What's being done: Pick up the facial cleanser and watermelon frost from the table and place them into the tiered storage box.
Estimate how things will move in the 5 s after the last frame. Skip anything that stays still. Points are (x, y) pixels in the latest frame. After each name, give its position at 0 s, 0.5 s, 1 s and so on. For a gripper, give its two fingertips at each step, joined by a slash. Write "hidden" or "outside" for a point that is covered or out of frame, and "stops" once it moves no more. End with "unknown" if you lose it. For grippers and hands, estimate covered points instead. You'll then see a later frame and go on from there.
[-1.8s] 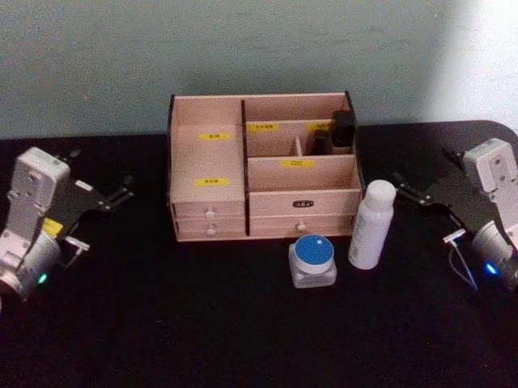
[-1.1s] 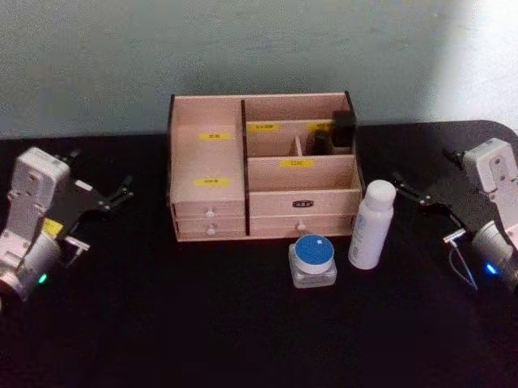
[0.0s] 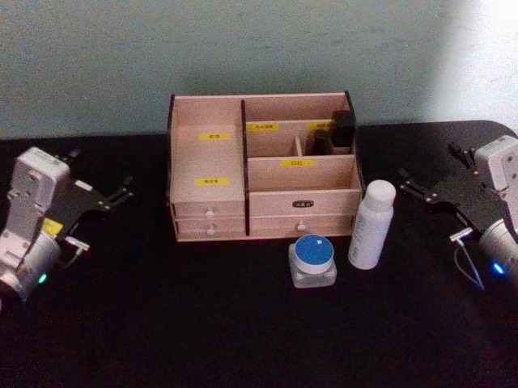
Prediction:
robot's right gripper: (404, 171)/(452, 145) (417, 176)/(466, 153) (415, 200)/(463, 176) (385, 225)/(429, 200) (366, 233)/(407, 208) (359, 231)/(400, 205) (357, 227)/(397, 202) (356, 228)/(396, 203) (358, 226)/(394, 204) (364, 222)/(388, 207) (364, 221)/(388, 207)

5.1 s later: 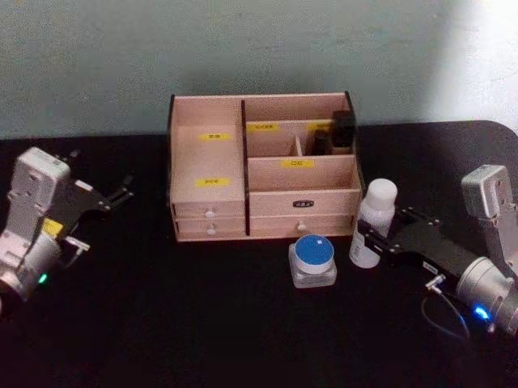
white spray bottle: (373, 224) (376, 214) (373, 197) (350, 187) (334, 176) (320, 163) (312, 149) (308, 133) (301, 121) (295, 110) (288, 107)
robot's right gripper: (364, 221)/(388, 206) (366, 214)/(390, 198) (367, 195)/(390, 177) (342, 186)/(363, 166) (320, 177)/(340, 157) (309, 161)/(328, 141) (303, 150)/(322, 131) (299, 131)/(318, 111) (290, 119)/(309, 100) (286, 108)/(305, 90) (280, 103)/(299, 86)

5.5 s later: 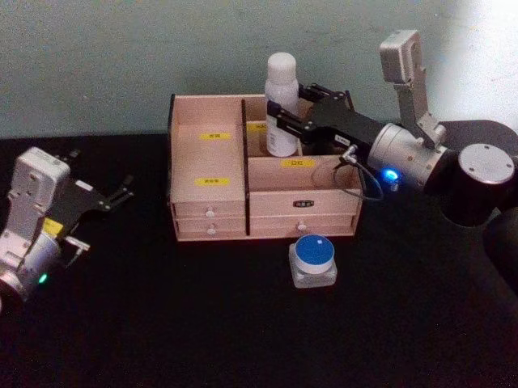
white spray bottle: (282, 105) (278, 102) (274, 106) (273, 110) (272, 113) (272, 121) (273, 131) stops
robot's right gripper: (272, 103)/(292, 85) (268, 100)/(287, 83) (263, 103)/(283, 87) (261, 110)/(281, 94) (262, 110)/(281, 95) (259, 112)/(284, 93) (256, 117)/(289, 91) (256, 117)/(289, 91) (260, 113)/(294, 86) (285, 131)/(321, 100) (303, 171)/(337, 137)

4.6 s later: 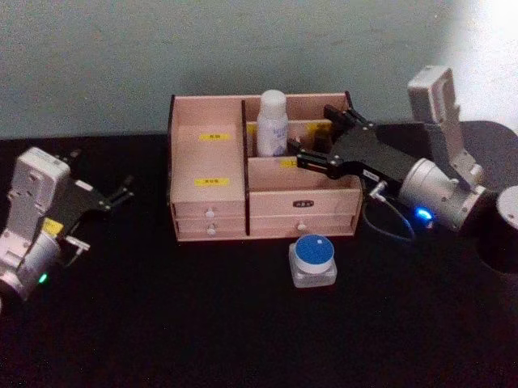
robot's right gripper: (291, 140)/(327, 108) (304, 182)/(337, 148) (304, 227)/(334, 190) (302, 248)/(332, 211) (302, 259)/(330, 222) (302, 265)/(330, 228) (301, 267)/(329, 231) stops

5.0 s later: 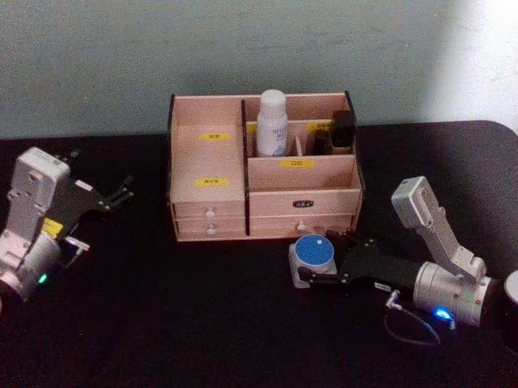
clear jar with blue lid: (312, 262) (312, 262) (312, 261) (312, 261) (312, 261) (312, 259) (309, 253) (304, 246) (298, 240) (282, 229) (262, 216)
robot's right gripper: (302, 269)/(329, 234) (301, 269)/(329, 234) (304, 265)/(325, 237) (304, 264)/(324, 238) (304, 264)/(324, 238) (304, 263)/(324, 237) (303, 257)/(322, 230) (297, 251)/(316, 221) (292, 245)/(310, 214) (277, 234)/(293, 202) (257, 221)/(272, 189)

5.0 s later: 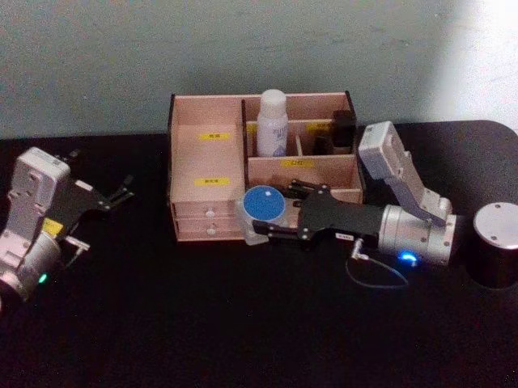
clear jar with blue lid: (262, 216) (245, 204) (231, 192) (219, 179) (214, 168) (211, 159) (210, 157) (209, 158) stops
robot's right gripper: (257, 221)/(272, 189) (239, 209)/(254, 177) (226, 198)/(240, 166) (213, 181)/(229, 151) (202, 171)/(219, 143) (201, 159)/(219, 133) (201, 158)/(220, 134) (200, 162)/(218, 138) (201, 160)/(220, 137) (202, 160)/(220, 137) (199, 164)/(223, 134)

